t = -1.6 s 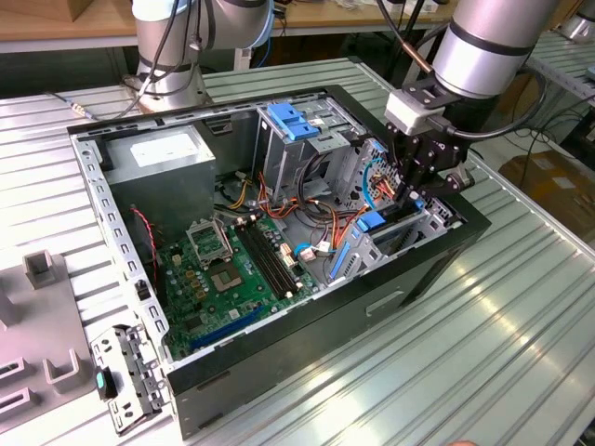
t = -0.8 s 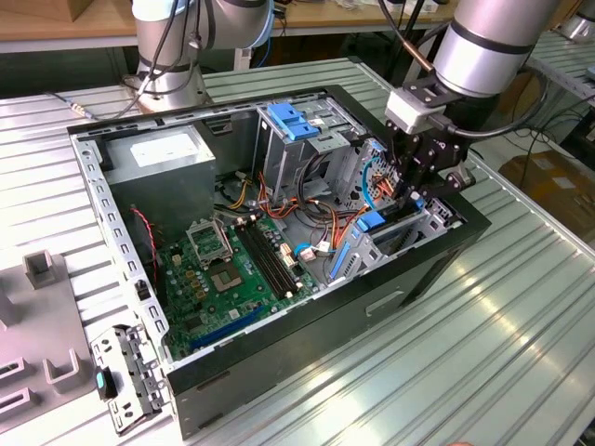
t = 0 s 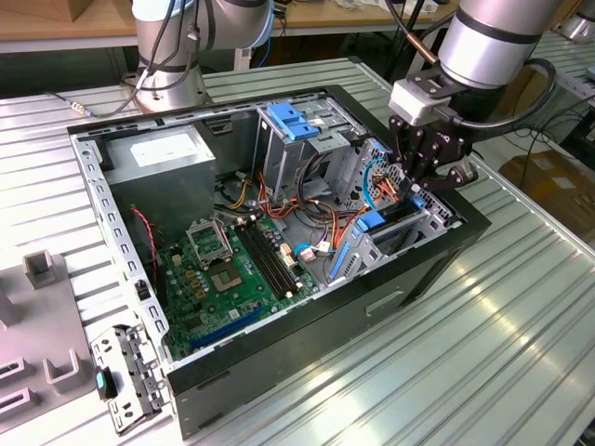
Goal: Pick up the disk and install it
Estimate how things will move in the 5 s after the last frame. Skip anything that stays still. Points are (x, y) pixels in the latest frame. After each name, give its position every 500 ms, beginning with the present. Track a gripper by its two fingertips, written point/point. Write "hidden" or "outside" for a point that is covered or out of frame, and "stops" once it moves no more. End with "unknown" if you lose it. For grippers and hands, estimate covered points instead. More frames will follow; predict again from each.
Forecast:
gripper: (407, 195)/(407, 196) (407, 195)/(407, 196) (407, 195)/(407, 196) (405, 196)/(405, 197) (400, 197)/(400, 198) (403, 187)/(404, 188) (404, 174)/(405, 174) (397, 163)/(397, 164) (392, 154)/(392, 154) (389, 147)/(390, 147) (386, 153)/(386, 153)

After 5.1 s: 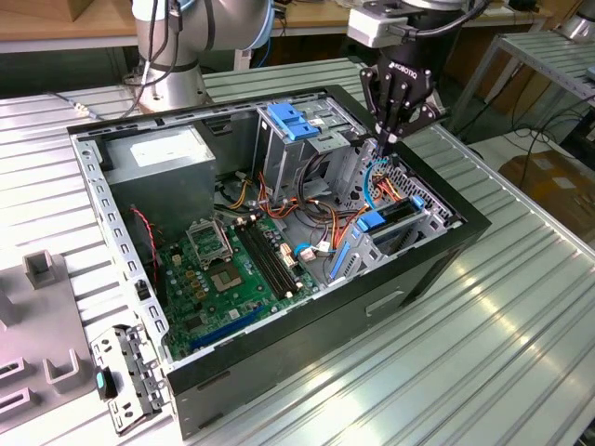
gripper: (386, 154)/(387, 154) (387, 152)/(394, 157) (385, 148)/(393, 153) (385, 148)/(393, 152) (390, 148)/(401, 154) (389, 148)/(404, 156) (388, 153)/(404, 161) (389, 162)/(400, 167) (391, 167)/(397, 170) (393, 170)/(400, 173) (393, 171)/(404, 175)

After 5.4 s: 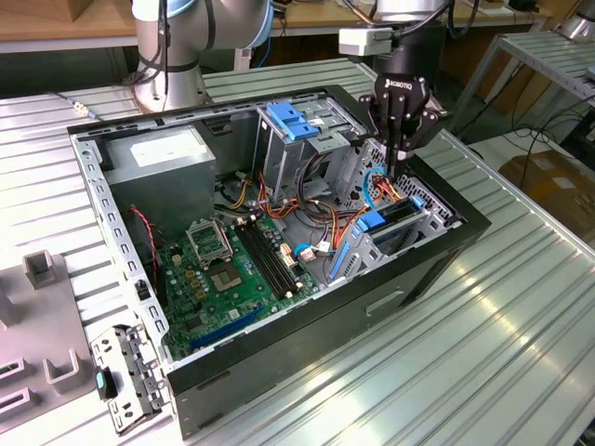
gripper: (395, 172)/(399, 174) (382, 167)/(385, 169) (379, 168)/(382, 170) (381, 171)/(385, 173) (388, 178)/(391, 181) (388, 180)/(391, 182) (388, 183)/(391, 185) (392, 190)/(395, 193) (393, 194)/(396, 197) stops

